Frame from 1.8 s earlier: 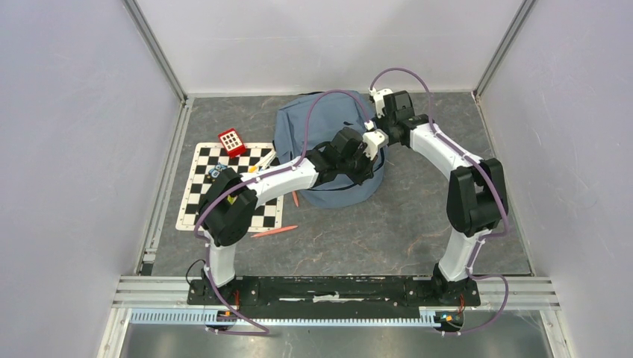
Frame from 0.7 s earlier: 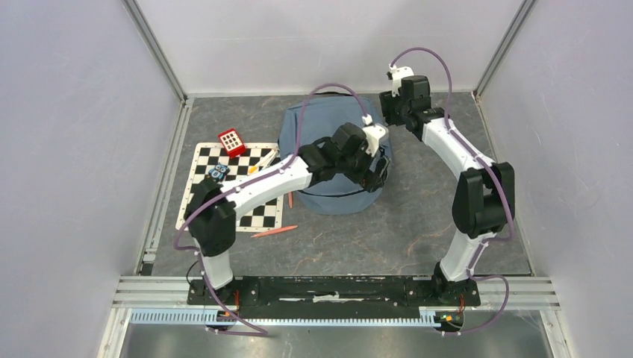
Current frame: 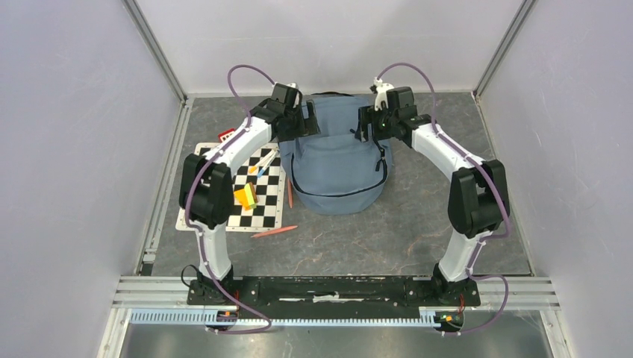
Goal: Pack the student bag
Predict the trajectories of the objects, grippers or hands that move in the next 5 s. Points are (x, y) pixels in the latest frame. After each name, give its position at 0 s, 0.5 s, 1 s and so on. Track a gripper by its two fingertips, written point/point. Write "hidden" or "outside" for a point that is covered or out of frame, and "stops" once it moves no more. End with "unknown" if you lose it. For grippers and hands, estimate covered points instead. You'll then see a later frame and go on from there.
blue backpack: (336, 154) (336, 154) (352, 152) (364, 160) (367, 162) (366, 160) (365, 155) stops
robot's left gripper: (296, 138)/(320, 132) (305, 141)/(313, 139) (327, 151)/(327, 151) (349, 158)/(366, 162) (299, 138)/(321, 134) (318, 157)/(318, 157) (340, 185)/(350, 189) (320, 151)/(341, 152) (324, 137)/(334, 135) (331, 132)/(337, 130) (336, 132)/(336, 132)
robot's right gripper: (357, 135)/(376, 131) (378, 163)/(397, 161) (401, 139)/(401, 139) (382, 106)/(403, 103) (364, 132)/(384, 129) (368, 139)/(368, 139) (350, 128)/(352, 127) (353, 120)/(370, 115) (337, 136)/(350, 135) (337, 136)/(346, 135) (341, 134)/(341, 134)

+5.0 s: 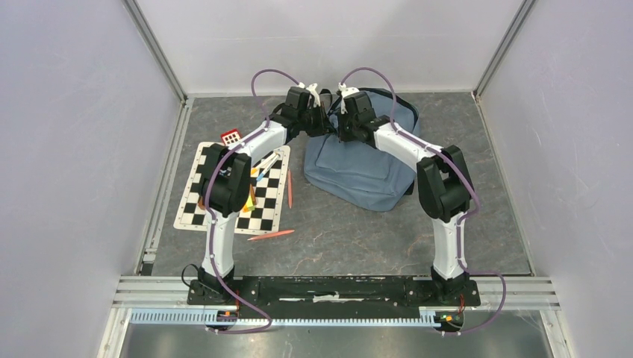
robot's left gripper: (336, 132)/(336, 132) (333, 132)/(333, 132) (331, 131)/(331, 131) (331, 130)/(331, 130) (309, 124)/(327, 121) (301, 143)/(320, 139) (296, 146)/(316, 141) (293, 148)/(314, 143) (293, 148)/(314, 143) (292, 156)/(313, 151) (296, 170)/(316, 165)
robot's right gripper: (341, 134)/(341, 134) (358, 137)/(358, 137) (385, 143)/(385, 143) (399, 147)/(399, 147) (361, 129)/(373, 121) (350, 141)/(360, 134) (354, 138)/(366, 129) (357, 145)/(369, 136) (362, 149)/(373, 141) (365, 152)/(366, 151) (356, 159)/(356, 159)

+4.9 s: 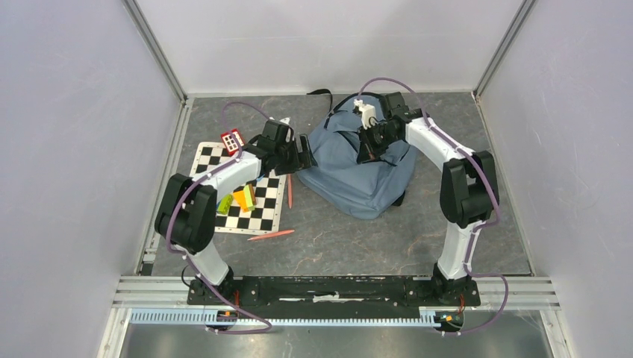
orange pen: (290, 188) (290, 188) (290, 188) (290, 188) (290, 188) (305, 170) (326, 146) (336, 136) (350, 125) (363, 115) (355, 124)
robot's left gripper: (296, 170)/(316, 165) (296, 167)/(317, 162) (281, 168)/(303, 162) (284, 190)/(295, 188) (289, 188)/(289, 188) (296, 153)/(296, 153) (330, 138)/(330, 138) (333, 138)/(342, 138) (316, 143)/(338, 140) (303, 146)/(326, 142) (301, 148)/(323, 143)
robot's right gripper: (357, 161)/(357, 161) (350, 149)/(350, 149) (348, 147)/(348, 147) (348, 148)/(348, 148) (349, 146)/(351, 145) (346, 132)/(363, 128) (332, 117)/(341, 117) (333, 121)/(333, 121) (360, 99)/(360, 99) (361, 103)/(361, 103) (351, 111)/(351, 111)

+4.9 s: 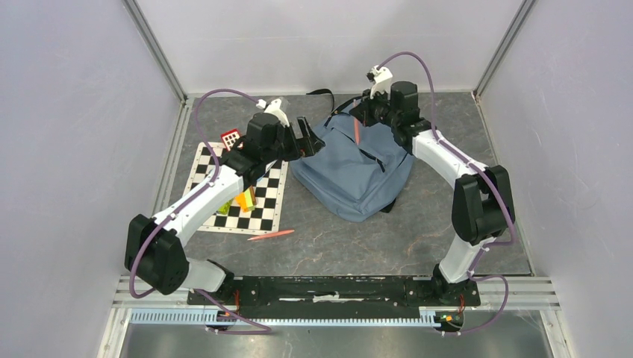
robot's left gripper: (301, 148)/(323, 143) (299, 148)/(321, 143) (297, 149)/(320, 144) (295, 152)/(317, 147) (294, 155)/(316, 149) (293, 158)/(315, 152) (289, 164)/(311, 158) (276, 200)/(301, 202) (254, 230)/(280, 228) (255, 233)/(281, 233) (265, 231)/(280, 233)
robot's right gripper: (352, 110)/(352, 110) (343, 113)/(343, 113) (356, 118)/(356, 118) (351, 122)/(351, 122) (348, 133)/(348, 133) (349, 149)/(349, 149) (345, 149)/(359, 145) (356, 124)/(376, 118) (356, 125)/(376, 119) (360, 129)/(380, 124) (363, 126)/(382, 122)

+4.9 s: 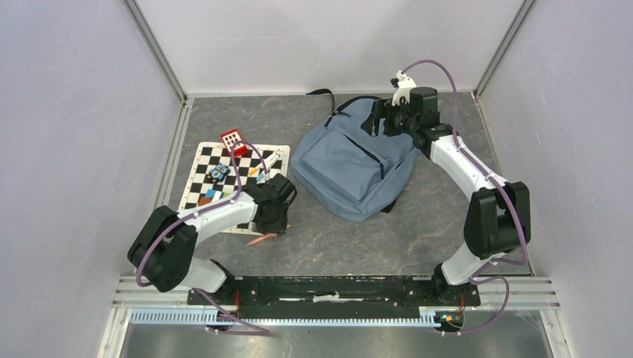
orange pen: (269, 235) (272, 237) (304, 165) (331, 138) (337, 135) (356, 127) (376, 128) (391, 124) (385, 123) (365, 124) (353, 130)
robot's left gripper: (265, 232)/(280, 233) (274, 231)/(274, 231) (303, 157)/(303, 157) (335, 126)/(335, 126) (336, 125)/(336, 125) (324, 133)/(346, 123) (327, 145)/(352, 143) (337, 146)/(362, 143) (336, 155)/(355, 153) (345, 160)/(346, 160) (342, 160)/(342, 160)
robot's right gripper: (363, 126)/(382, 122) (364, 127)/(383, 124) (361, 126)/(377, 122) (327, 137)/(337, 128) (331, 137)/(335, 134) (349, 129)/(349, 129) (375, 130)/(375, 130) (389, 125)/(389, 125) (384, 123)/(384, 123) (360, 127)/(360, 127) (348, 131)/(348, 131)

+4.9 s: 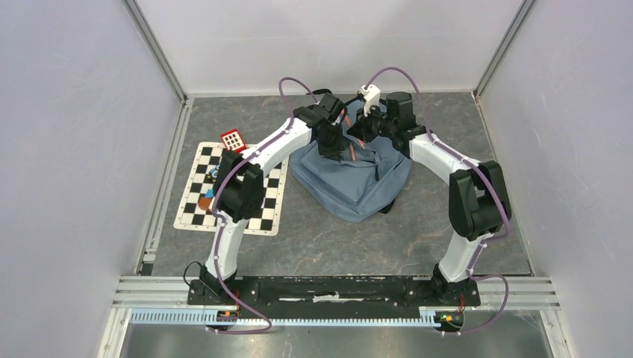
orange pen: (353, 129) (352, 145) (352, 155) (354, 159) hidden hidden hidden hidden hidden hidden hidden
white marker with orange cap: hidden hidden hidden hidden hidden hidden (263, 162) (263, 162) (261, 163) (261, 163) (315, 143)
robot's left gripper: (343, 160)/(343, 160) (342, 154)/(342, 154) (339, 154)/(339, 154) (339, 152)/(339, 152) (337, 152)/(337, 152) (299, 140)/(322, 138) (252, 155)/(264, 156) (252, 170)/(261, 172) (255, 171)/(259, 172) (260, 172)/(261, 172) (309, 141)/(310, 141)
robot's right gripper: (349, 131)/(349, 131) (345, 151)/(345, 151) (351, 159)/(351, 159) (348, 161)/(349, 161) (343, 158)/(353, 151) (357, 127)/(374, 117) (360, 124)/(378, 114) (362, 125)/(379, 116) (363, 126)/(380, 116) (364, 125)/(384, 116) (356, 122)/(375, 116)

